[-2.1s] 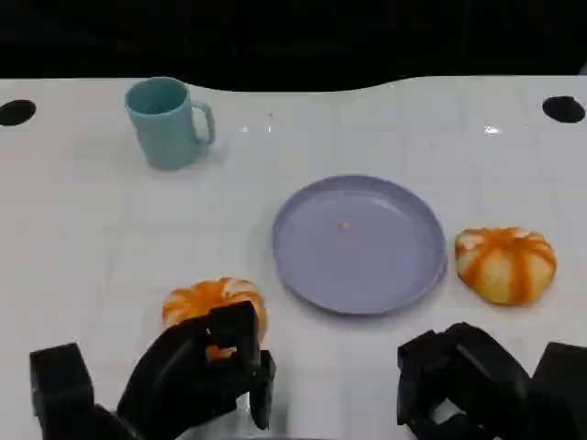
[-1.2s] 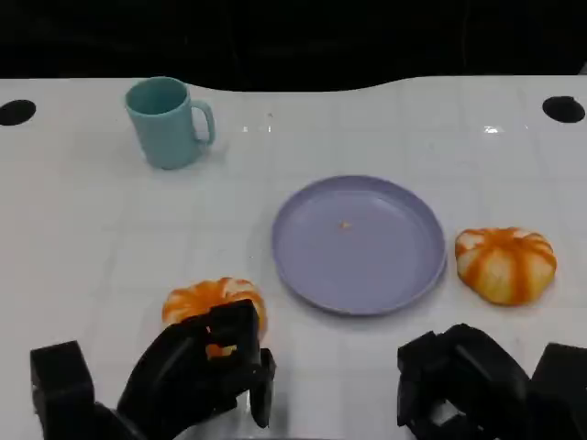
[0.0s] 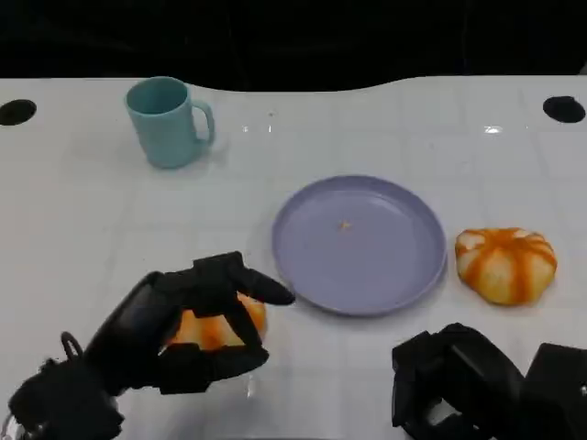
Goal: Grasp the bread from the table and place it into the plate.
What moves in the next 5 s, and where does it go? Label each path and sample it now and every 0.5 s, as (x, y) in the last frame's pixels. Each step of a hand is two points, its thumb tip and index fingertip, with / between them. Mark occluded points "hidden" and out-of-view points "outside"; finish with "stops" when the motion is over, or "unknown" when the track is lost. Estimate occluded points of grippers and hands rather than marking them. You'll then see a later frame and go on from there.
orange-striped ring bread: (215, 320) (215, 320) (215, 320) (215, 320) (215, 320) (219, 315) (223, 310) (227, 305) (227, 296) (232, 277) (238, 255)
left robot hand: (266, 356)/(293, 299) (257, 358)/(275, 253) (218, 365)/(242, 239) (212, 361)/(242, 250) (206, 357)/(242, 261) (208, 350)/(239, 267) (210, 343)/(235, 273) (212, 336)/(232, 279) (223, 333)/(228, 276) (228, 317)/(233, 258) (231, 298)/(240, 236)

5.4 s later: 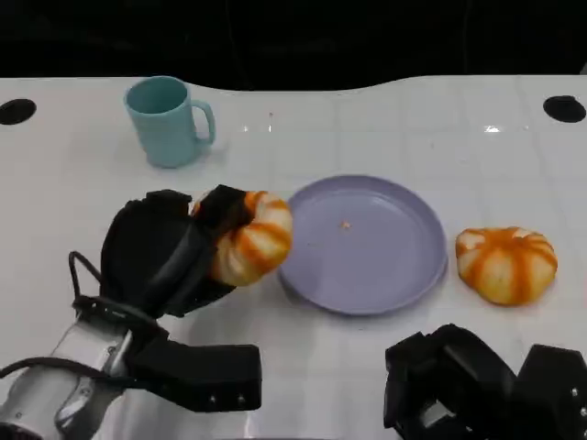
orange-striped ring bread: (242, 237) (293, 219) (326, 221) (345, 230) (343, 226) (342, 222) (344, 235) (346, 246) stops
left robot hand: (234, 282)/(245, 218) (280, 266)/(297, 200) (312, 264)/(330, 202) (325, 272)/(351, 212) (331, 270)/(349, 213) (337, 267)/(347, 213) (341, 265)/(343, 224) (345, 266)/(352, 205) (334, 270)/(338, 230) (299, 299)/(298, 288) (270, 373)/(266, 334)
right robot hand: (408, 437)/(389, 425) (407, 438)/(388, 427) (405, 438)/(385, 430) (400, 438)/(380, 434) stops

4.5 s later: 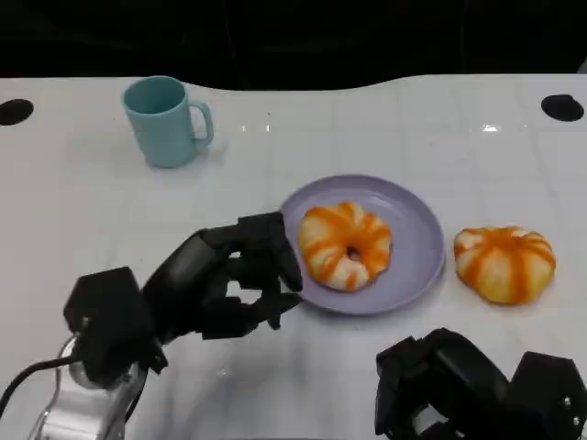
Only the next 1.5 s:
left robot hand: (299, 299)/(298, 288) (270, 373)/(266, 334) (260, 418)/(254, 366) (260, 428)/(253, 374)
right robot hand: (400, 438)/(380, 433) (401, 438)/(382, 433) (404, 438)/(385, 434) (409, 438)/(391, 429)

